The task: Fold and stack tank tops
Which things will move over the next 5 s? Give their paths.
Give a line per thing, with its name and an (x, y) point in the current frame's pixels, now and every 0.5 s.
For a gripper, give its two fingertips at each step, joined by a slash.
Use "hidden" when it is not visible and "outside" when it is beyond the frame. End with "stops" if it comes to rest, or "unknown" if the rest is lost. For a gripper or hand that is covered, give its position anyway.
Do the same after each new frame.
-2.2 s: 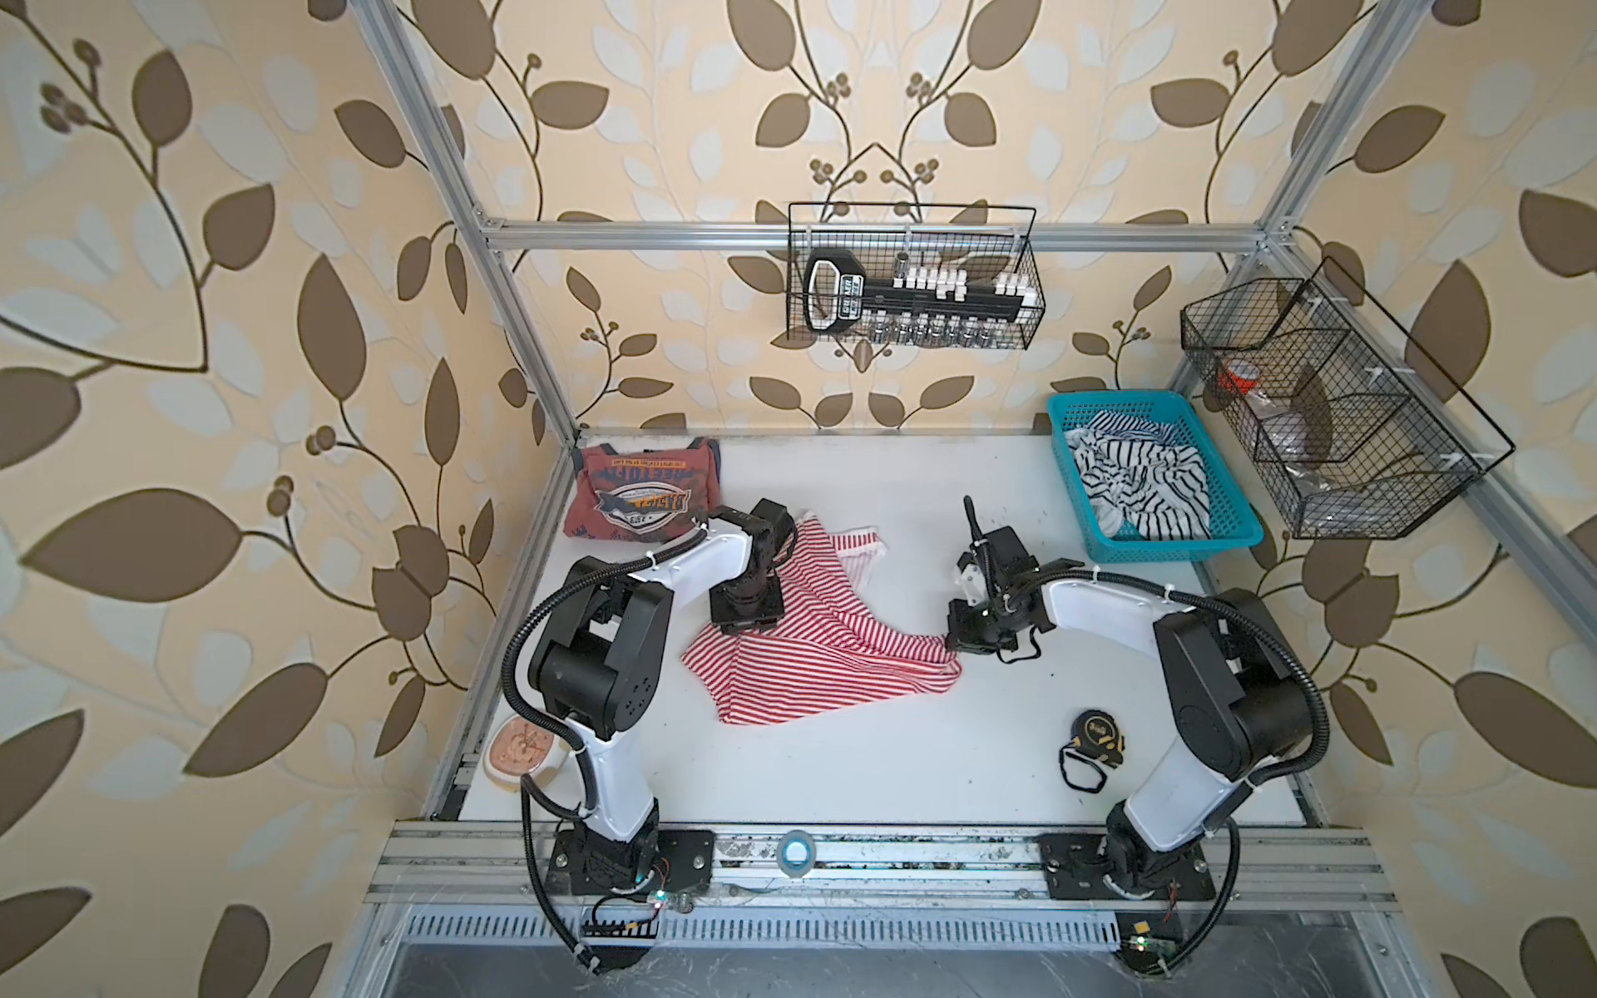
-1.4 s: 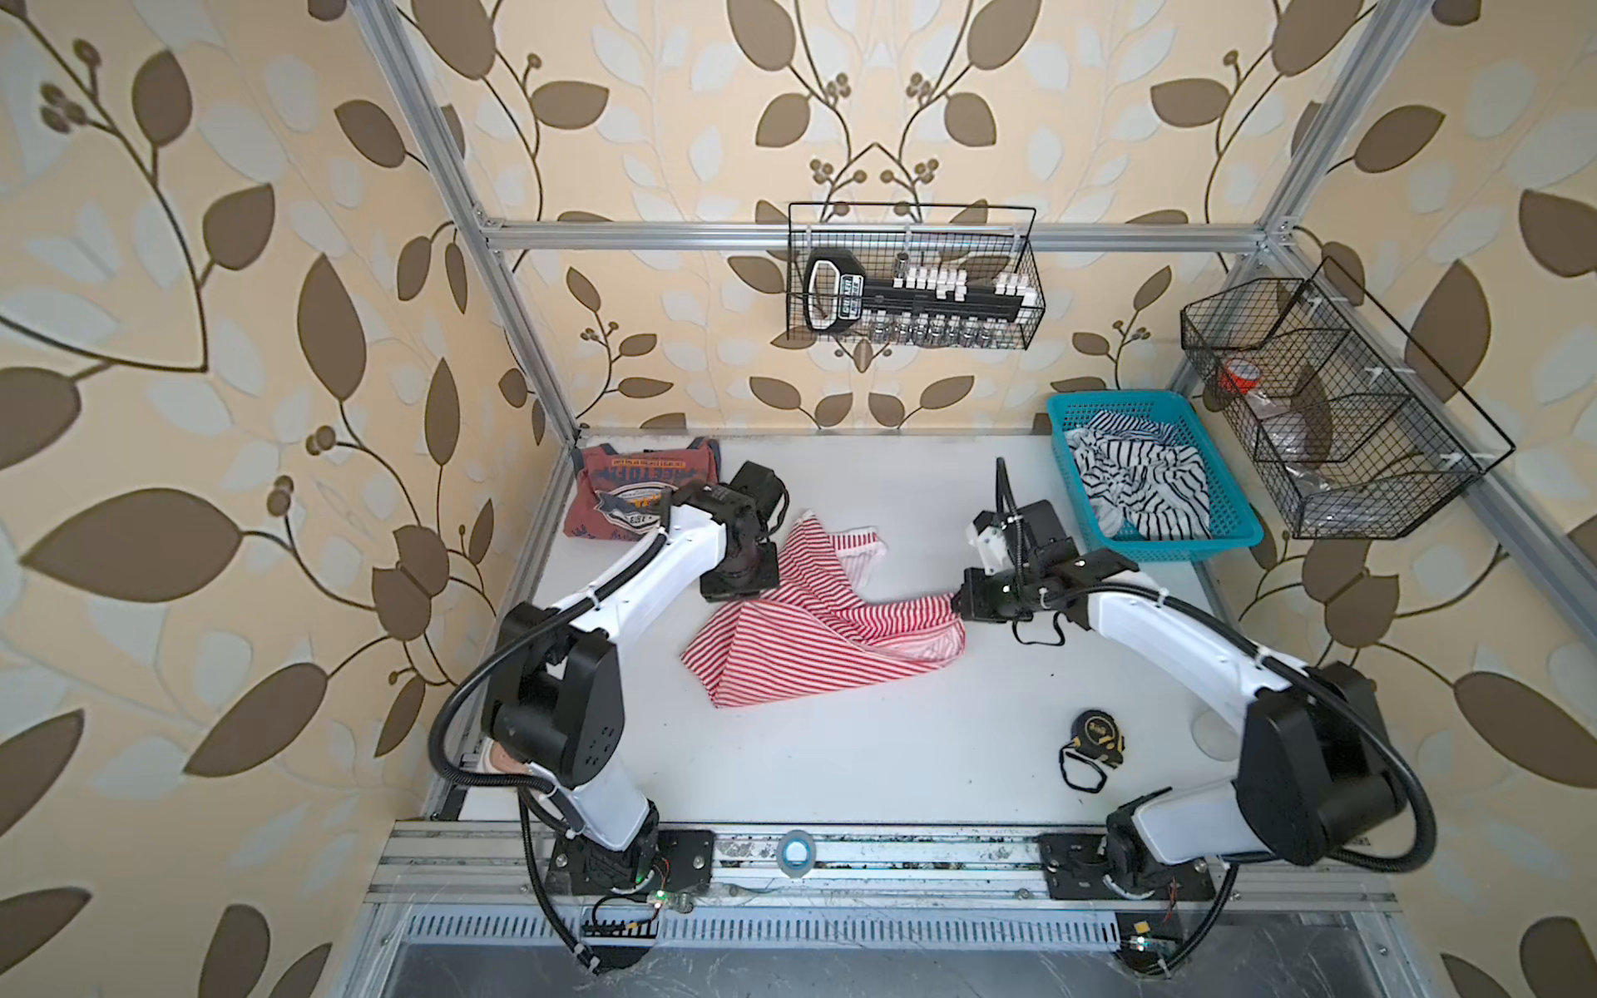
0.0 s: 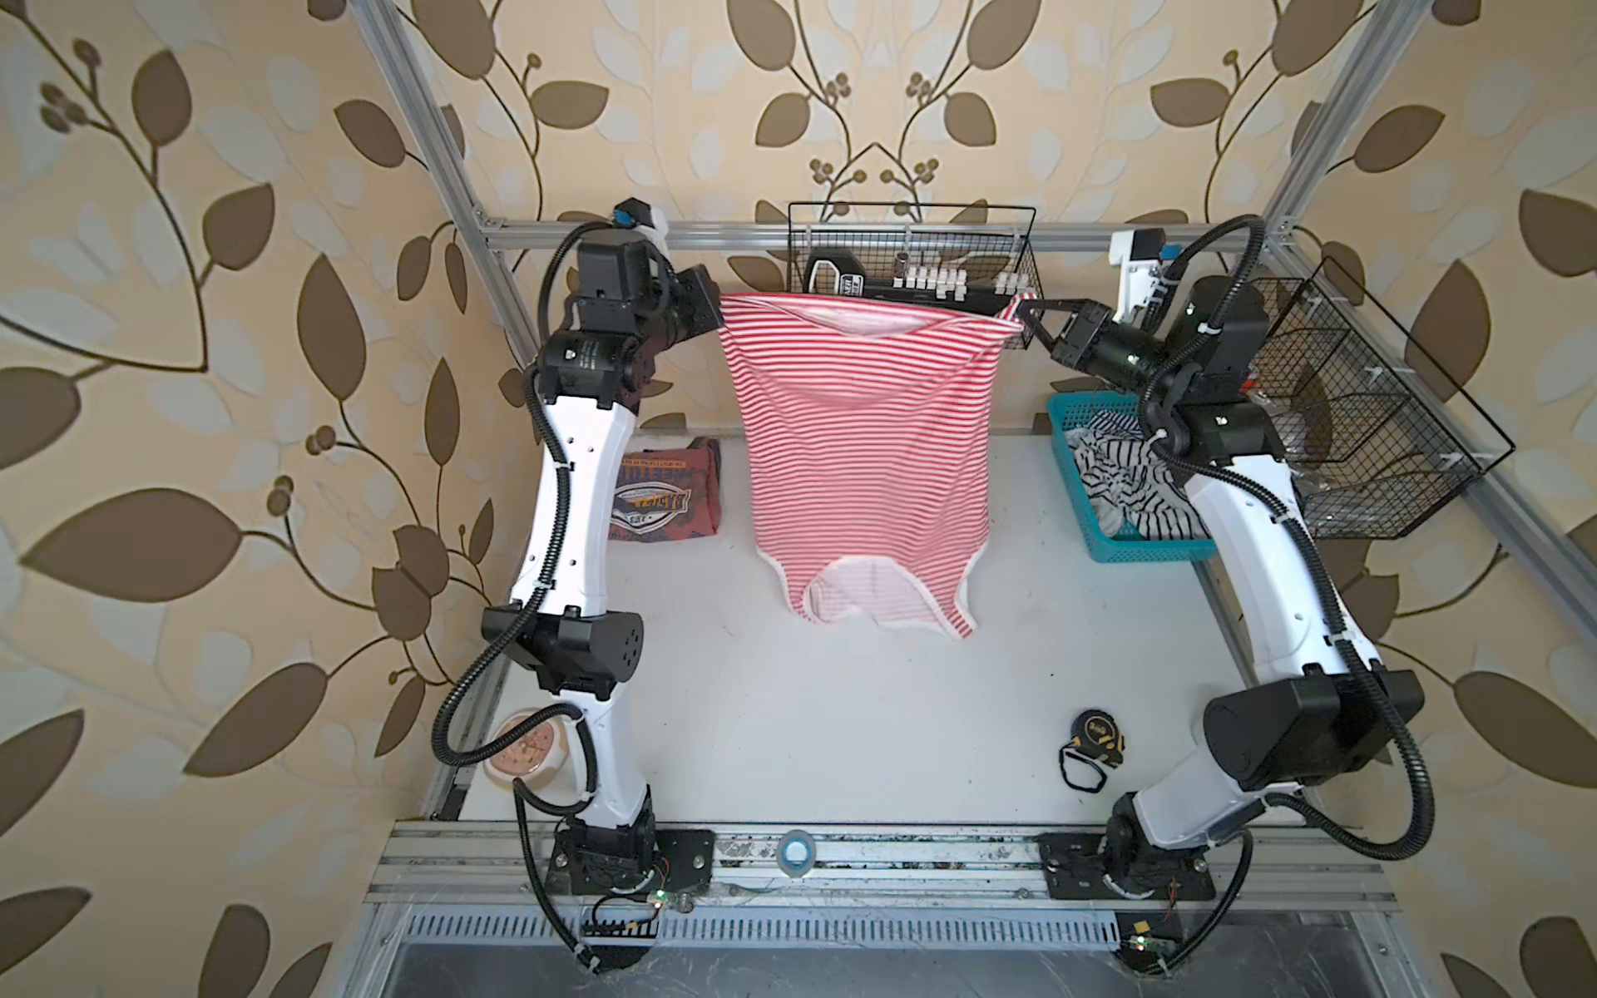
red and white striped tank top: (866, 449) (884, 451) (878, 581) (878, 654) (873, 656) (871, 649) (868, 641) (869, 629) (877, 612) (879, 609) (874, 623)
robot's left gripper: (719, 289)/(720, 289) (717, 315)/(718, 314) (787, 646)/(788, 646) (796, 705)/(816, 708) (789, 574)/(800, 575) (822, 527)/(825, 527) (802, 538)/(803, 538) (787, 546)/(789, 546) (780, 585)/(780, 584) (779, 626)/(780, 626) (754, 676)/(755, 675)
robot's right gripper: (1022, 304)/(1022, 305) (1042, 346)/(1042, 346) (976, 650)/(977, 650) (1003, 689)/(1016, 691) (984, 684)/(994, 687) (958, 704)/(966, 707) (941, 694)/(942, 694) (955, 636)/(955, 636) (965, 579)/(965, 579) (950, 545)/(953, 545) (938, 543)/(943, 543)

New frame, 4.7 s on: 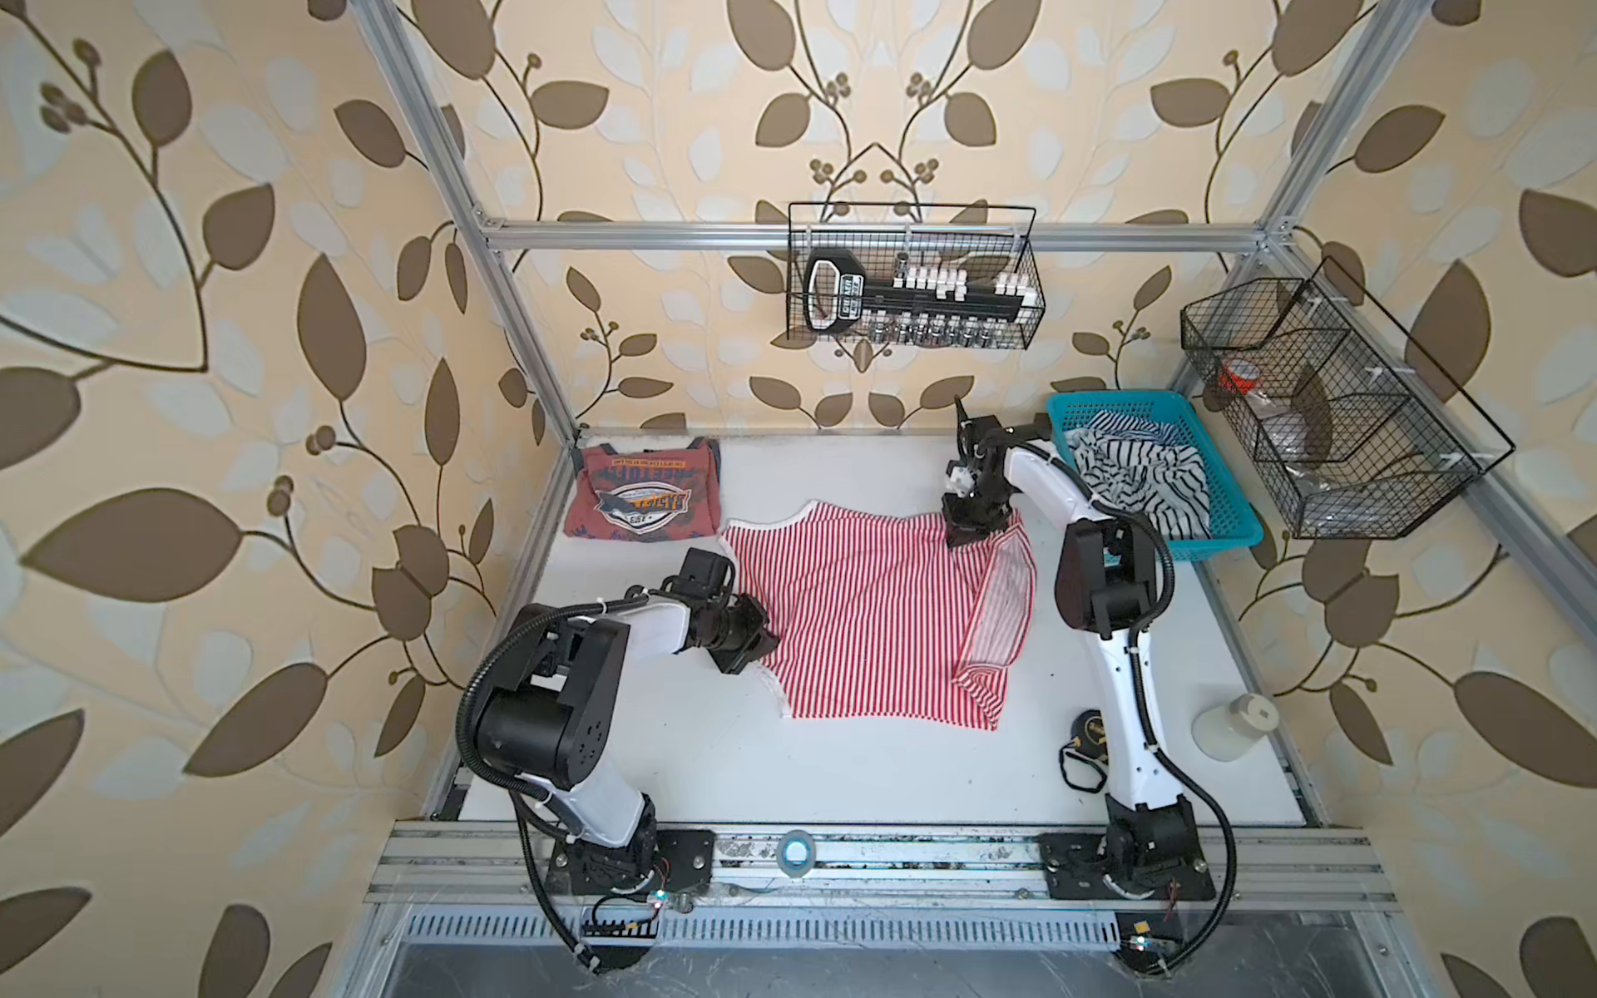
robot's left gripper: (778, 648)/(778, 647) (742, 629)/(746, 625) (792, 533)/(793, 532) (805, 542)/(806, 542) (809, 542)/(810, 541) (800, 538)/(801, 537) (779, 531)/(779, 530) stops
robot's right gripper: (948, 544)/(952, 544) (939, 542)/(951, 543) (972, 609)/(994, 607) (959, 664)/(985, 658) (980, 683)/(985, 682) (1018, 692)/(1019, 692) (1060, 714)/(1061, 714) (990, 606)/(1015, 605) (944, 587)/(956, 586) (965, 582)/(976, 581) (1012, 578)/(1022, 577)

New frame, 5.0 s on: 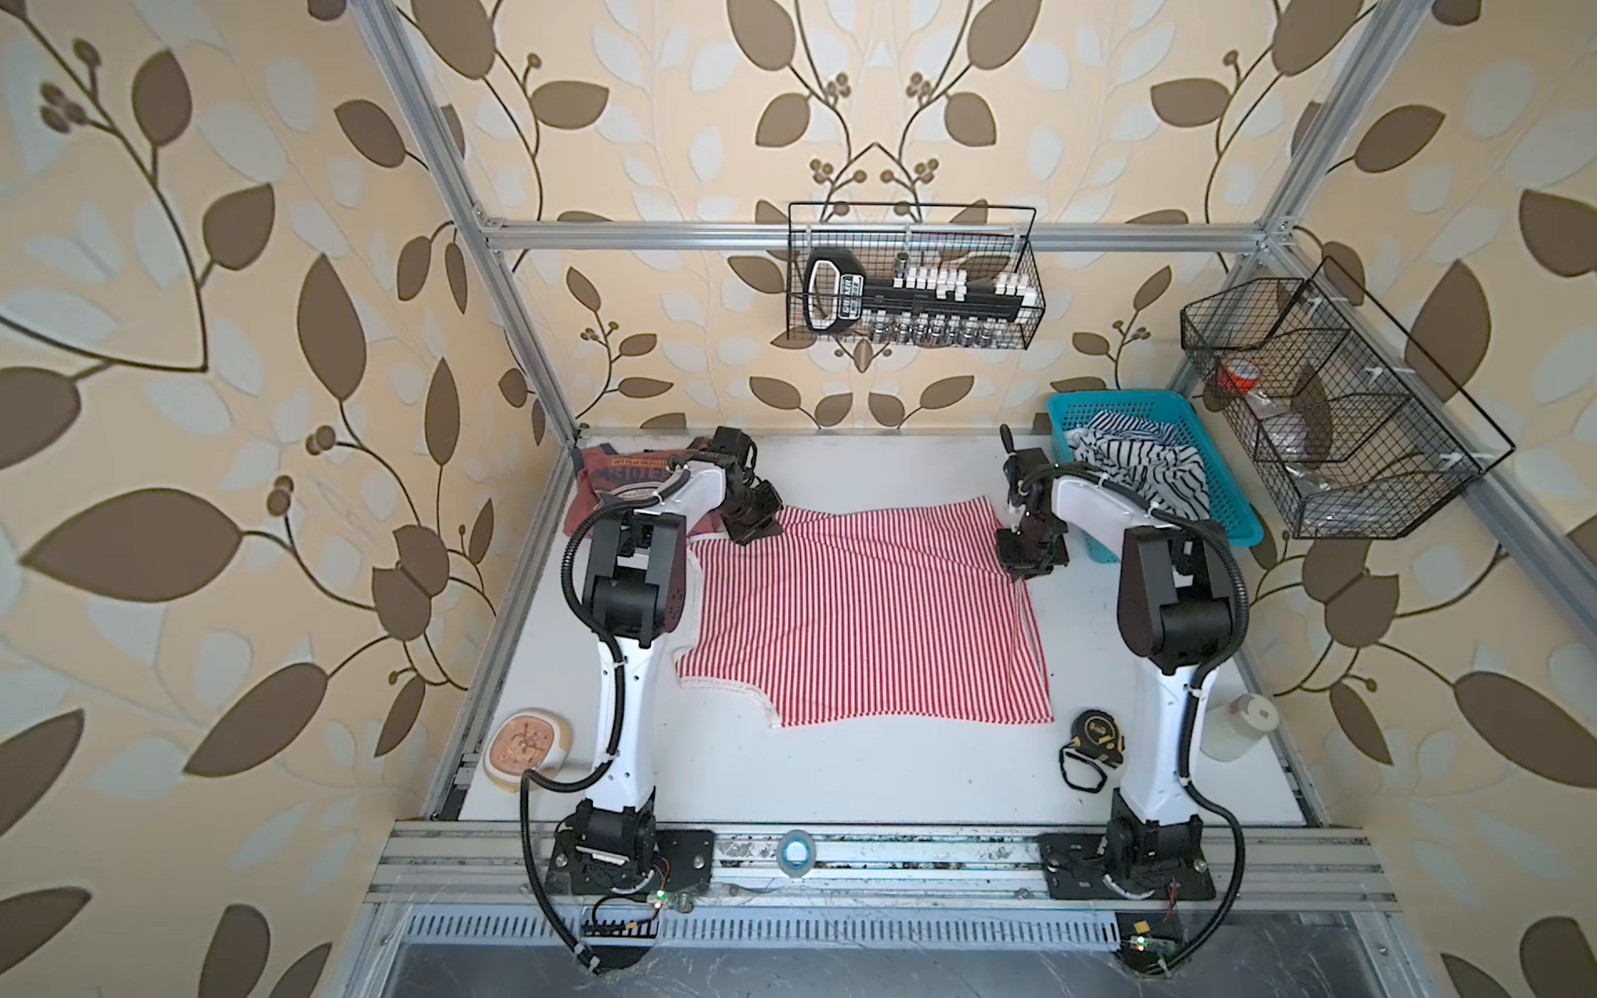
robot's left gripper: (779, 531)/(779, 530) (779, 529)/(780, 528) (780, 524)/(781, 523) (781, 513)/(786, 509) (769, 496)/(783, 486) (737, 587)/(763, 579) (735, 687)/(764, 682) (740, 701)/(769, 695) (741, 707)/(769, 700) (748, 707)/(771, 701) (767, 704)/(770, 703)
robot's right gripper: (1015, 577)/(1025, 577) (1030, 555)/(1041, 555) (968, 525)/(969, 525) (976, 519)/(976, 519) (968, 521)/(977, 524) (1000, 633)/(1019, 634) (1026, 681)/(1054, 684) (1029, 696)/(1052, 700) (1026, 703)/(1048, 707) (1026, 707)/(1039, 710) (1025, 705)/(1028, 705)

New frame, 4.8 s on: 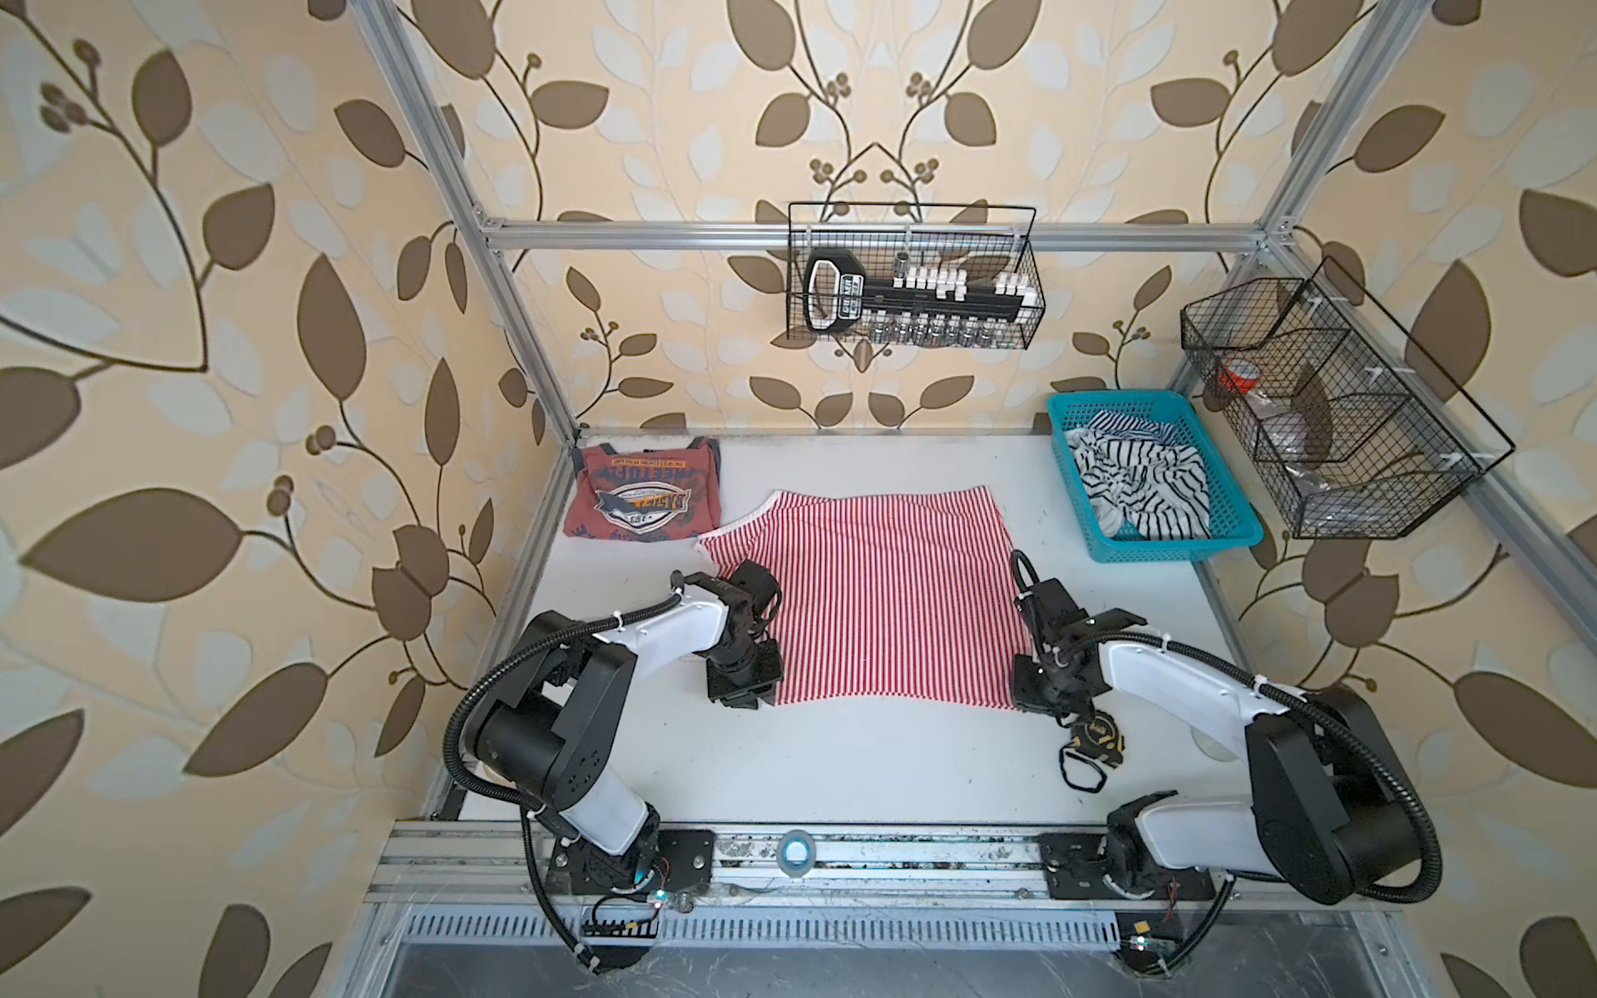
robot's left gripper: (758, 706)/(771, 702) (769, 703)/(770, 703) (764, 699)/(765, 699) (772, 671)/(773, 670) (775, 647)/(777, 647) (776, 627)/(777, 627) (773, 614)/(775, 614) (775, 610)/(777, 610) (768, 590)/(788, 586) (770, 587)/(773, 586) (773, 630)/(774, 630)
robot's right gripper: (1025, 706)/(1033, 707) (1025, 705)/(1025, 705) (1037, 701)/(1038, 701) (1043, 680)/(1044, 680) (1037, 652)/(1037, 652) (1029, 630)/(1030, 630) (1026, 624)/(1026, 624) (1021, 612)/(1024, 612) (1013, 589)/(1033, 594) (1004, 599)/(1006, 600) (988, 639)/(993, 640)

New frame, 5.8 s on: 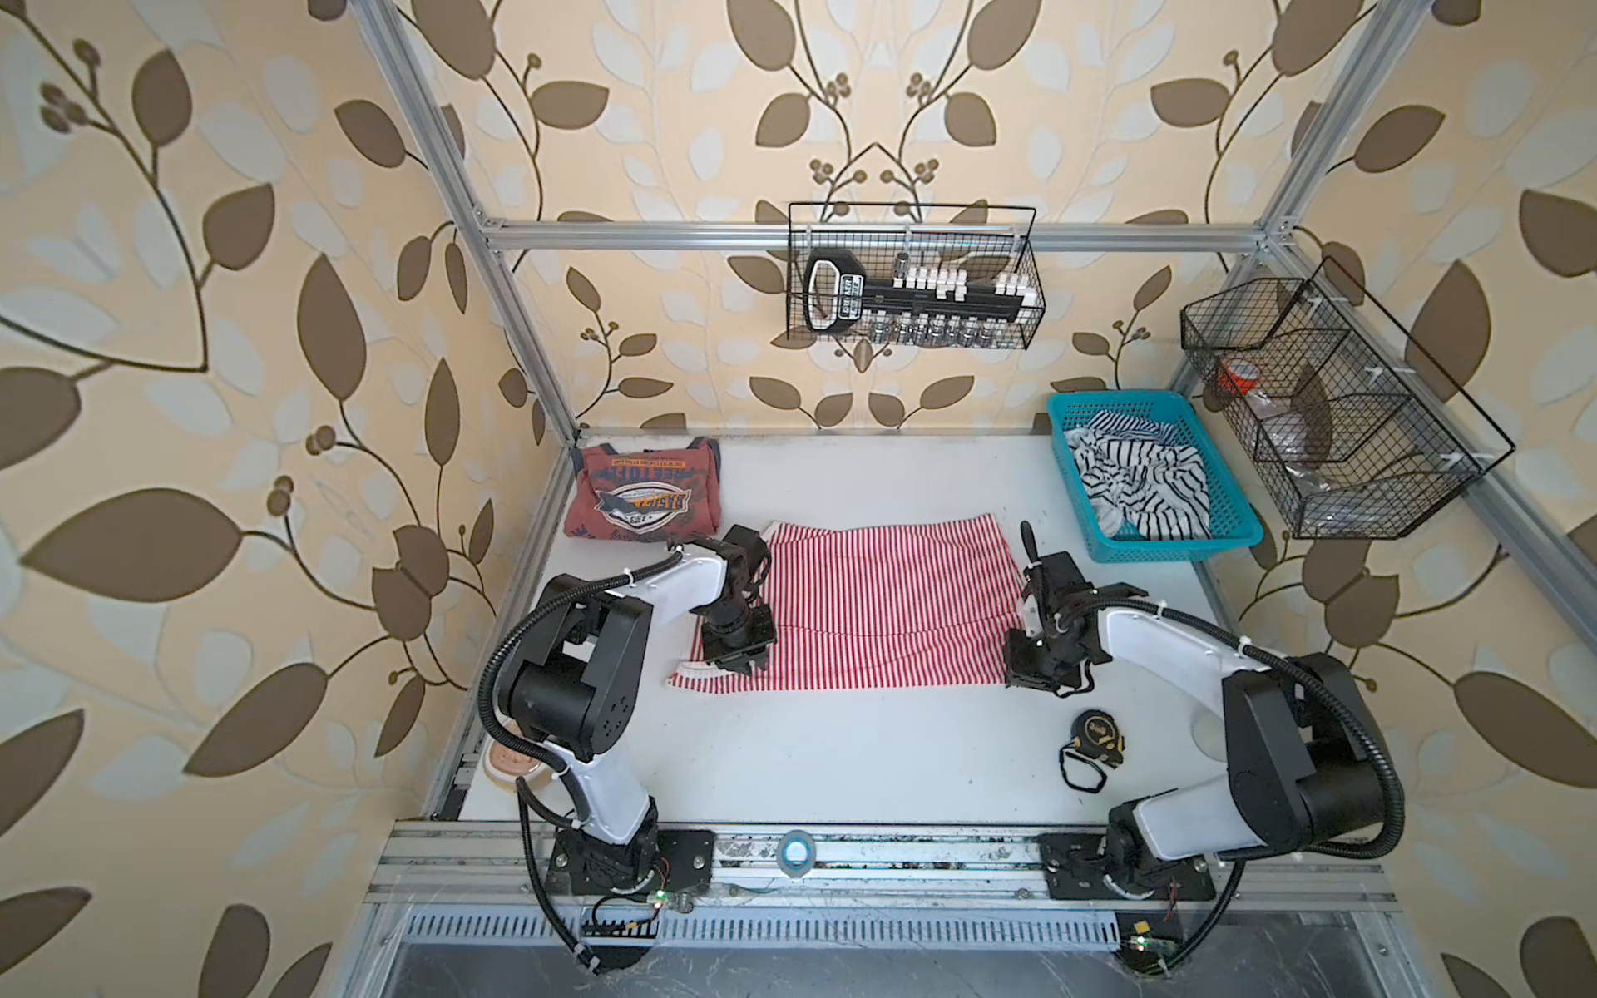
robot's left gripper: (752, 671)/(764, 667) (765, 515)/(790, 508) (759, 527)/(781, 520) (770, 520)/(786, 514) (778, 518)/(780, 518) (778, 516)/(779, 516) (775, 504)/(777, 504) (769, 528)/(784, 521) stops
robot's right gripper: (1006, 680)/(1015, 682) (1005, 536)/(1022, 541) (988, 521)/(1003, 527) (984, 503)/(999, 509) (988, 511)/(995, 513) (991, 513)/(992, 513) (999, 509)/(1000, 509) (999, 506)/(999, 506) (999, 506)/(999, 506) (1001, 515)/(1002, 515) (1007, 532)/(1007, 532)

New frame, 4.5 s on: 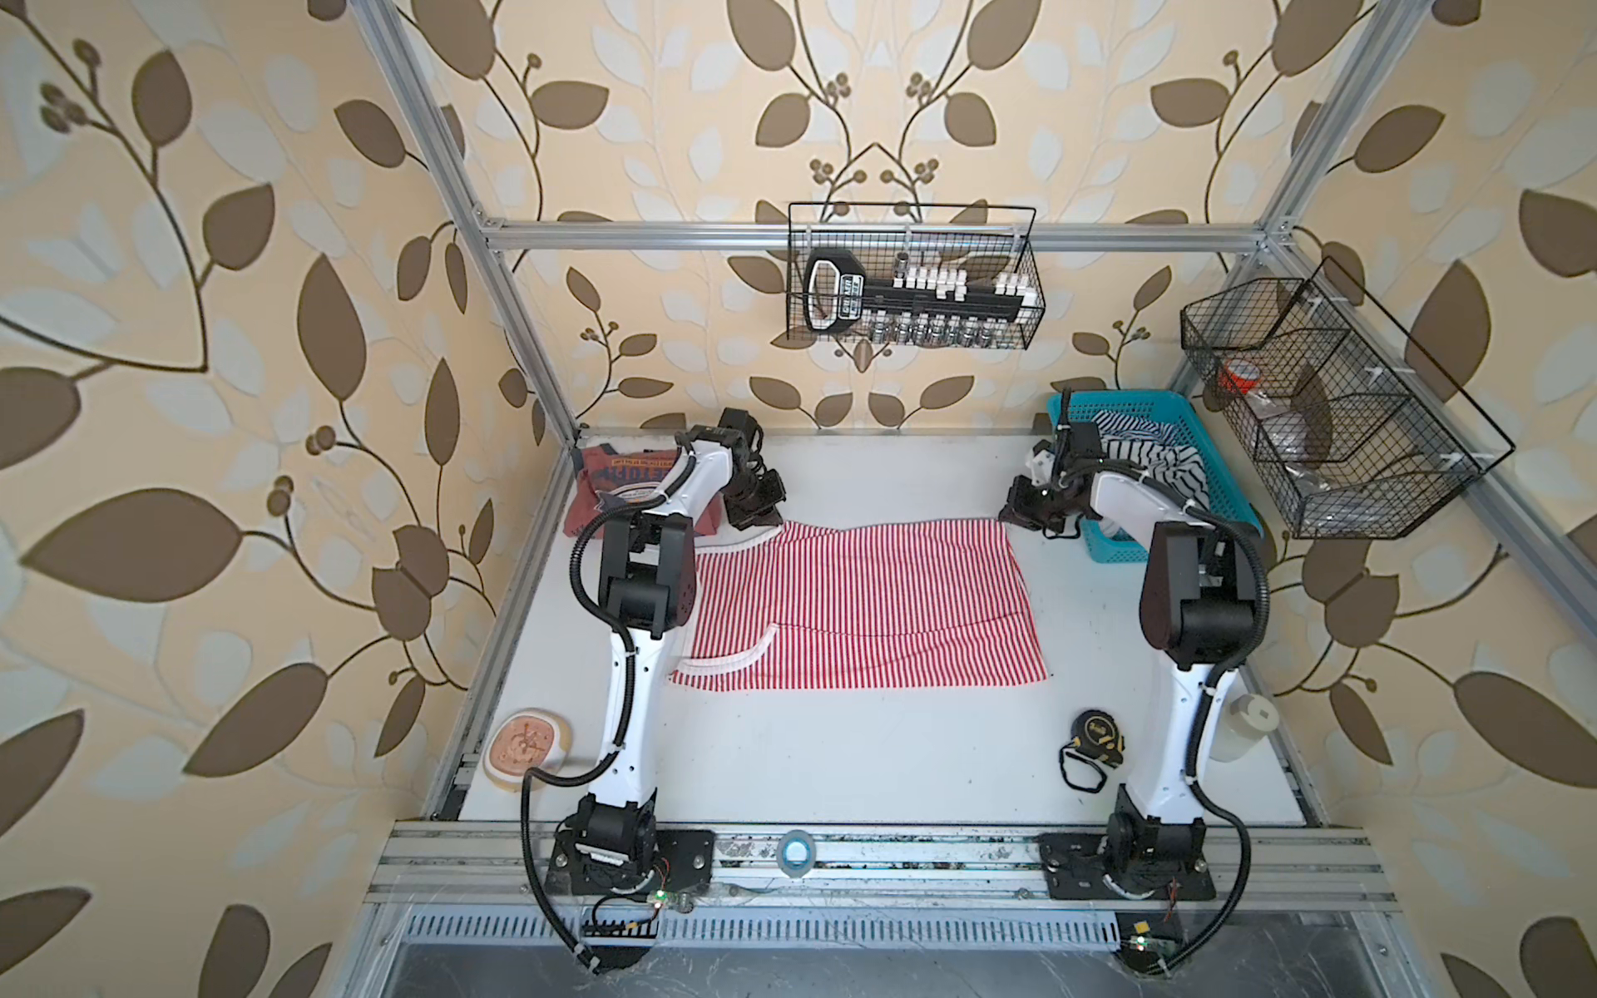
red and white striped tank top: (861, 606) (861, 610) (861, 616) (861, 620) (861, 622) (861, 623) (861, 624) (861, 623) (863, 624) (879, 643) (898, 636)
robot's left gripper: (780, 521)/(781, 520) (775, 525)/(776, 524) (770, 540)/(771, 540) (768, 573)/(769, 573) (770, 579)/(771, 579) (760, 606)/(767, 603) (762, 558)/(773, 554) (780, 576)/(782, 575) (803, 566)/(804, 565) (846, 539)/(847, 539) (908, 520)/(908, 519)
robot's right gripper: (1001, 515)/(1002, 515) (1007, 532)/(1007, 532) (1014, 554)/(1015, 555) (1017, 579)/(1017, 579) (1022, 589)/(1023, 589) (1023, 598)/(1030, 601) (1024, 577)/(1036, 579) (950, 595)/(951, 595) (958, 619)/(958, 619) (951, 678)/(953, 678) (933, 701)/(936, 702)

